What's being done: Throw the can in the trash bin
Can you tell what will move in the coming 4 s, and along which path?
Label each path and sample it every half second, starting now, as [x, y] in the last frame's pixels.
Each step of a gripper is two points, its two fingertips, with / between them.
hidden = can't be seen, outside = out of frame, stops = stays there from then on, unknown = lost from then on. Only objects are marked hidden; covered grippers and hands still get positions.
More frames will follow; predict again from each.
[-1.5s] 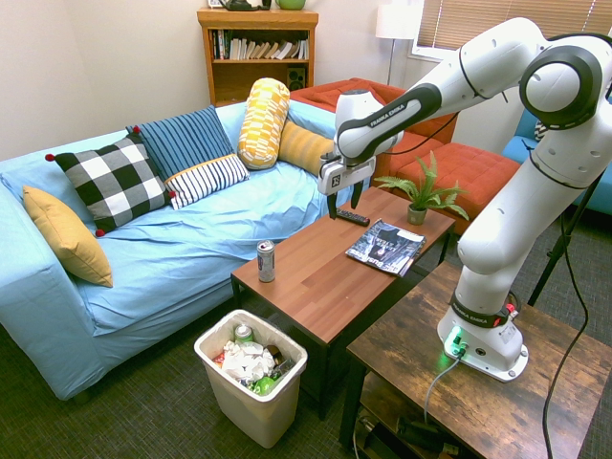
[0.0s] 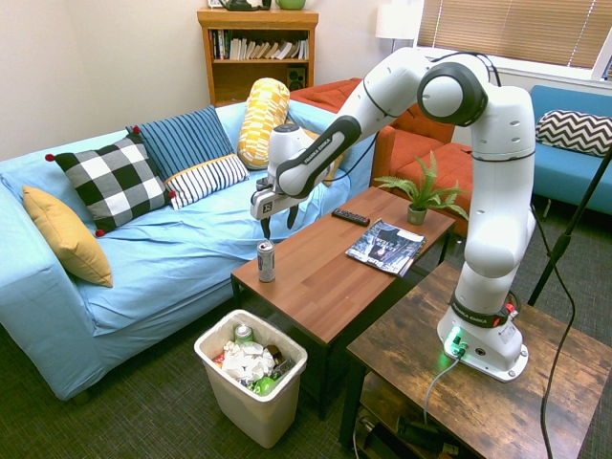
silver drink can: [266, 261] [266, 261] [266, 261] [266, 260] [267, 259] [252, 264] [240, 287] [239, 303] [242, 307]
robot gripper: [268, 239]/[289, 229] [261, 248]/[283, 237] [259, 256]/[280, 245] [259, 257]/[277, 247] [260, 257]/[275, 248] [244, 262]/[259, 253] [234, 290]/[248, 276] [234, 308]/[247, 291] [236, 312]/[250, 295]

